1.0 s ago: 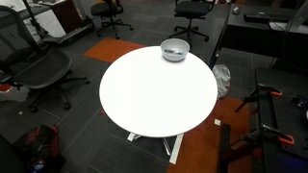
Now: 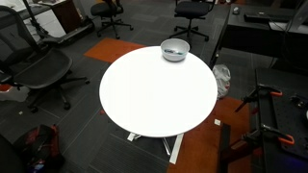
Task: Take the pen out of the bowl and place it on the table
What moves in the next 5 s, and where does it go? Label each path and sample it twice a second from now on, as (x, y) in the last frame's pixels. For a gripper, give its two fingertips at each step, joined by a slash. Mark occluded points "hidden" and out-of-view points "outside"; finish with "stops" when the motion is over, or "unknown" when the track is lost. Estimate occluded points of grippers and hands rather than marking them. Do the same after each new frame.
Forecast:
gripper: outside outside/(282, 23) outside/(240, 5) outside/(215, 5) (206, 2)/(197, 13) (196, 13)/(187, 24) (189, 18)/(180, 28) (185, 28)/(177, 37) (182, 34)/(175, 43) (180, 40)/(173, 49) (178, 43)/(172, 51)

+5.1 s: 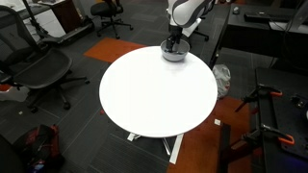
teal marker pen: (174, 52) (174, 52) (174, 51) (175, 45) (176, 37) (181, 42) (189, 51) (193, 64) (193, 73) (192, 76) (190, 78)
gripper: (178, 43)/(171, 52) (176, 47)/(171, 53) (174, 50)/(172, 52) (173, 48)/(171, 50) (172, 36)/(170, 38) (177, 36)/(175, 38) (185, 49)/(183, 51) (189, 62)/(188, 64) (190, 70)/(188, 71) (190, 65)/(183, 71) (193, 55)/(182, 63)

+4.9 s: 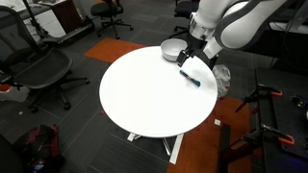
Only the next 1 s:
gripper: (191, 57)/(180, 65) (200, 46)/(187, 55) (202, 41)/(189, 49)

